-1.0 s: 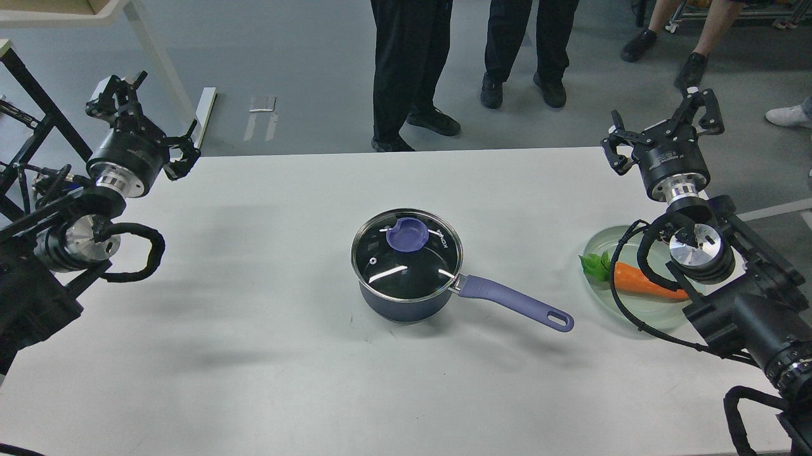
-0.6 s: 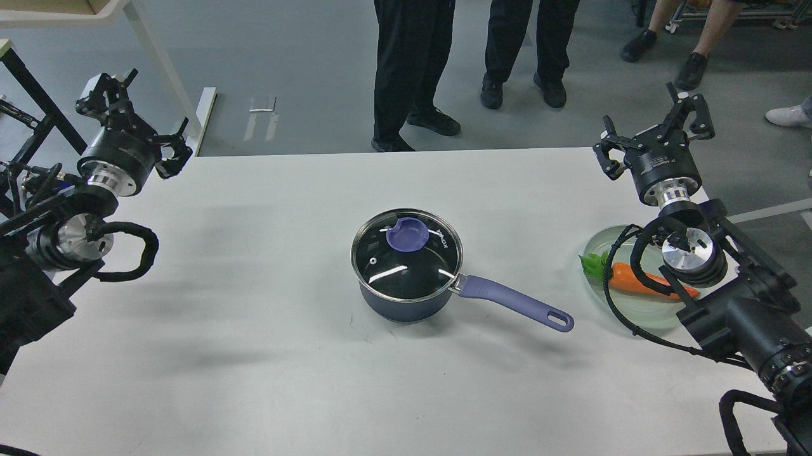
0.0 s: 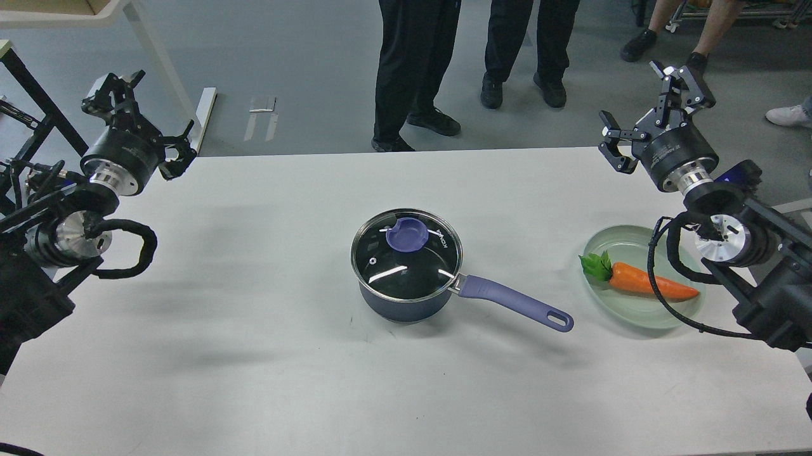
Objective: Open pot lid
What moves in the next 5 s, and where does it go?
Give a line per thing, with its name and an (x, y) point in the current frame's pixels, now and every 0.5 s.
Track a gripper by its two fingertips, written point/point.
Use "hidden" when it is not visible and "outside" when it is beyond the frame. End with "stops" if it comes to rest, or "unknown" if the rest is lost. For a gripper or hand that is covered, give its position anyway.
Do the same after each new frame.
robot's left gripper: (138, 73)/(185, 117) (137, 73)/(184, 117) (127, 69)/(175, 115) (123, 65)/(172, 111) (125, 63)/(172, 109) (125, 61)/(173, 108) (128, 46)/(174, 96) (314, 89)/(303, 126) (412, 198)/(379, 180) (423, 249)/(394, 213) (425, 256)/(397, 222)
robot's right gripper: (656, 63)/(608, 108) (579, 63)/(576, 114) (488, 201)/(524, 196) (489, 305)/(513, 272) (480, 310)/(494, 285) (493, 314)/(505, 294) (495, 308)/(502, 296) stops

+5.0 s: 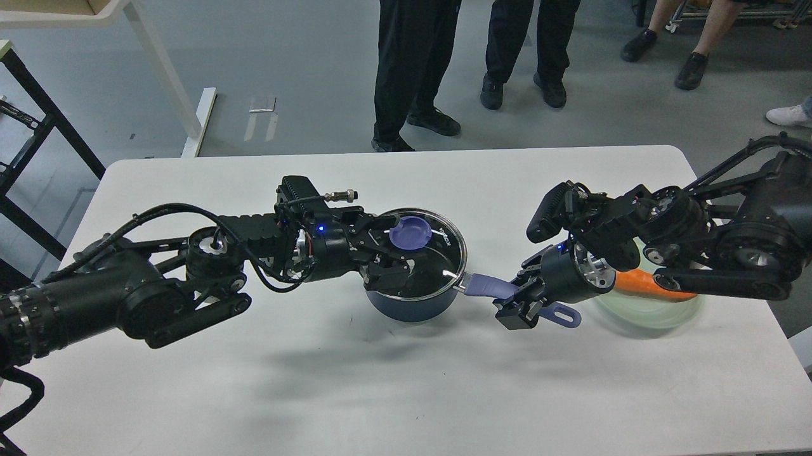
glass lid with purple knob: (411, 255) (411, 251) (412, 244) (320, 208) (258, 241) (220, 260) (217, 269) stops
robot's left gripper: (424, 255)/(397, 223) (422, 242)/(409, 226) (420, 230)/(407, 213) (317, 200)/(303, 186) (261, 236)/(245, 224) (221, 257)/(205, 245) (224, 263)/(192, 242) (224, 241)/(187, 220) (194, 131)/(156, 139) (156, 50)/(154, 95) (153, 58)/(179, 109)
robot's right gripper: (498, 308)/(505, 297) (498, 307)/(505, 296) (498, 307)/(505, 296) (501, 306)/(507, 295) (503, 305)/(509, 294) (503, 305)/(510, 294) (503, 307)/(511, 293) (500, 314)/(516, 286) (496, 272)/(526, 240) (525, 111)/(558, 119) (568, 52)/(569, 102)

